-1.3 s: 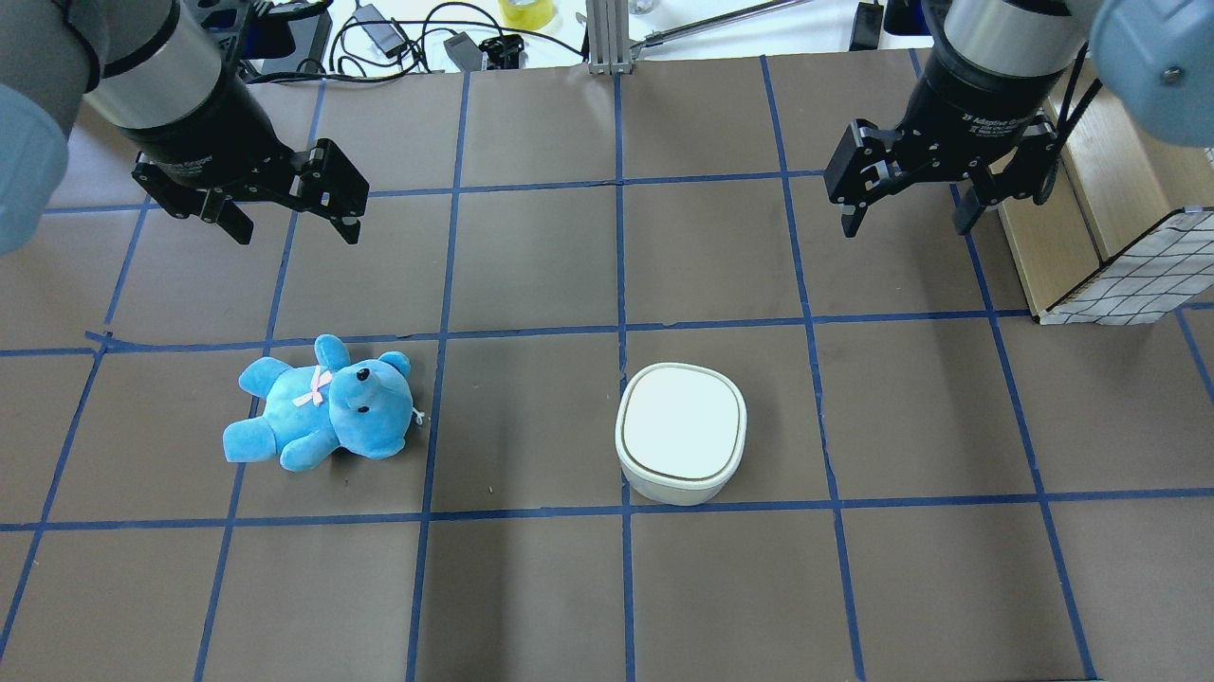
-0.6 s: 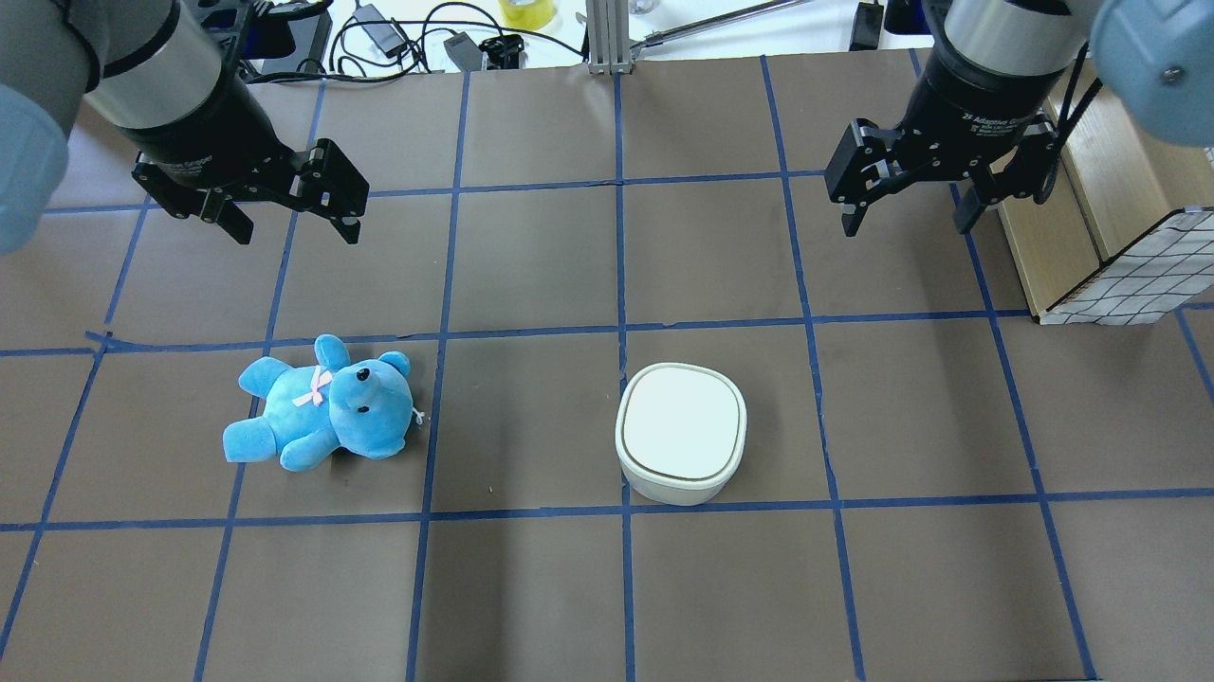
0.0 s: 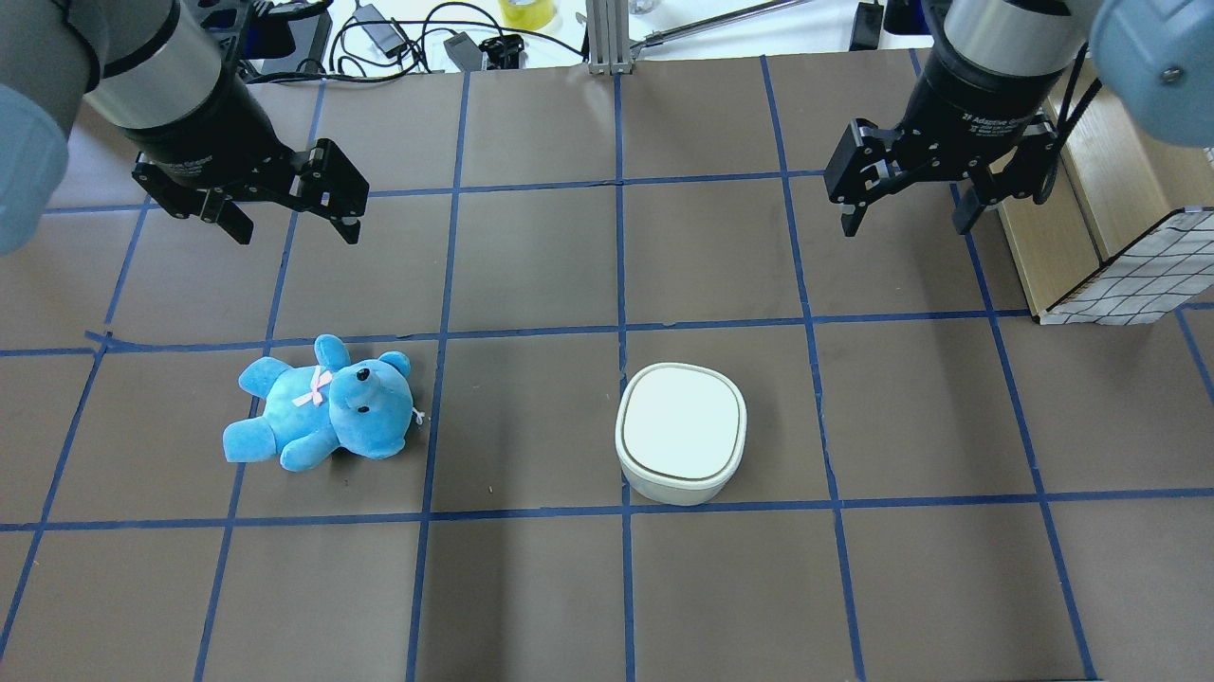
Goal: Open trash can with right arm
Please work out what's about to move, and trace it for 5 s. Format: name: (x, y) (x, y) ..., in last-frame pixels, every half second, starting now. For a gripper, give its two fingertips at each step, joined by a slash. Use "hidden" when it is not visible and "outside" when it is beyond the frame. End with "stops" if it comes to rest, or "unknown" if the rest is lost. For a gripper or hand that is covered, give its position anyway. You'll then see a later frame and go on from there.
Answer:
robot's right gripper: (852, 227)/(956, 225) (851, 227)/(955, 225) (801, 231)/(905, 240) (707, 305)/(758, 312) (685, 400)/(685, 400) (689, 424)/(689, 424) (705, 413)/(705, 413) (706, 424)/(706, 424) (704, 427)/(704, 427) (708, 406)/(708, 406) (740, 335)/(740, 335)

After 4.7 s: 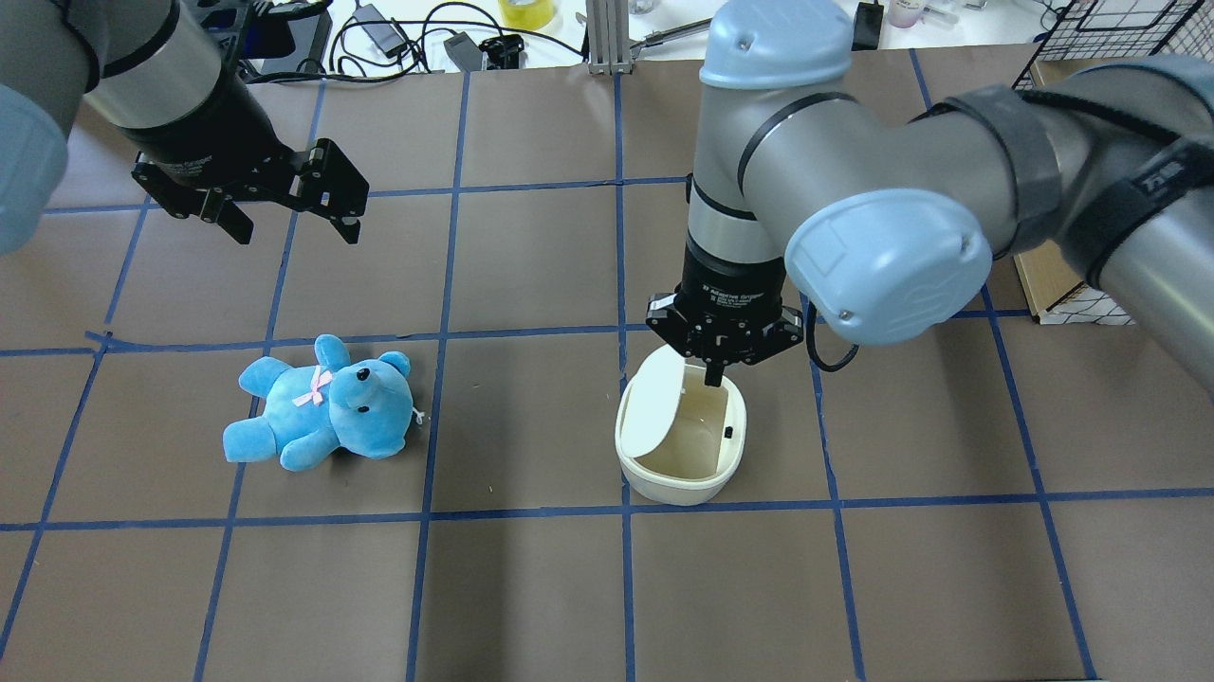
robot's right gripper: (715, 378)/(715, 378) (787, 296)/(787, 296) (892, 237)/(892, 237) (905, 228)/(907, 228) (868, 217)/(954, 213) (862, 210)/(967, 205) (870, 194)/(975, 185) (884, 185)/(990, 172) (867, 190)/(972, 180) (858, 197)/(961, 190) (856, 199)/(959, 193)

